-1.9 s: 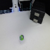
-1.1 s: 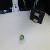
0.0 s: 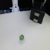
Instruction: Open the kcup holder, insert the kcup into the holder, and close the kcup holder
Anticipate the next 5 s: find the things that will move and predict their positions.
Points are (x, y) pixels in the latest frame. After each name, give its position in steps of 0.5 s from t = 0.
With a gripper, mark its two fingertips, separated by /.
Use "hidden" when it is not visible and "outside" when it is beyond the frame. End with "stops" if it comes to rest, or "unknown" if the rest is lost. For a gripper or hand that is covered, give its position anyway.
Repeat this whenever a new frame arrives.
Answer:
black k-cup holder drawer with grey handle: (38, 12) (38, 12) (38, 12) (38, 12) (38, 12) (38, 12) (38, 12) (37, 13) (37, 15) (37, 16) (36, 18)
robot gripper: (34, 6)/(41, 9) (35, 9)/(42, 11) (35, 12)/(41, 15) (34, 14)/(41, 16) (34, 15)/(40, 17) (34, 15)/(40, 16) (34, 15)/(39, 17) (34, 17)/(39, 18) (33, 19)/(39, 20) (32, 21)/(38, 23) (31, 23)/(38, 25)

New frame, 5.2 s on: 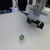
white k-cup with green lid: (22, 39) (22, 39) (22, 39) (22, 39) (22, 39) (22, 39) (22, 39) (22, 39) (22, 39) (22, 39) (23, 37)
robot gripper: (31, 24)/(37, 27) (30, 24)/(38, 29) (26, 26)/(34, 32) (23, 27)/(29, 36) (22, 30)/(25, 41) (22, 33)/(24, 46) (22, 34)/(23, 46) (21, 34)/(23, 46) (21, 34)/(22, 46) (21, 35)/(22, 44) (22, 34)/(23, 41)

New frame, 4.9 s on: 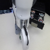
white k-cup with green lid: (22, 39) (26, 32) (31, 25) (35, 19) (38, 13) (41, 10) (43, 9) (41, 8) (39, 8) (38, 9) (38, 11)
robot gripper: (21, 36)/(22, 42) (25, 29)/(27, 35) (29, 22)/(32, 27) (32, 16)/(37, 21) (36, 11)/(41, 15) (38, 8)/(44, 11) (40, 7)/(45, 10) (39, 7)/(44, 9) (36, 7)/(41, 9) (35, 8)/(40, 10) (36, 10)/(40, 12)

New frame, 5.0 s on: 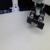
white k-cup with green lid: (38, 11) (38, 13) (38, 14) (38, 13) (38, 12) (37, 13) (37, 13) (37, 13) (37, 13) (37, 13) (36, 15)
robot gripper: (36, 10)/(40, 12) (36, 11)/(40, 14) (35, 13)/(40, 15) (36, 12)/(40, 14) (36, 11)/(40, 13) (35, 12)/(40, 14) (35, 12)/(39, 14) (35, 12)/(39, 14) (35, 12)/(39, 14) (34, 12)/(39, 14) (34, 13)/(39, 15)

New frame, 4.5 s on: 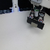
white k-cup with green lid: (37, 13) (36, 15) (36, 16) (36, 17) (36, 17) (36, 17) (36, 17) (36, 17) hidden hidden hidden
black k-cup holder drawer with grey handle: (36, 19) (36, 19) (36, 19) (36, 19) (36, 19) (36, 19) (36, 19) (36, 19) (36, 19) (36, 19) (37, 18)
robot gripper: (34, 12)/(39, 14) (34, 13)/(39, 15) (34, 14)/(40, 17) (34, 14)/(41, 17) (34, 13)/(42, 16) (32, 14)/(41, 16) (30, 18)/(39, 21) (30, 24)/(39, 27) (30, 26)/(40, 29) (30, 27)/(39, 27) (32, 26)/(40, 26)

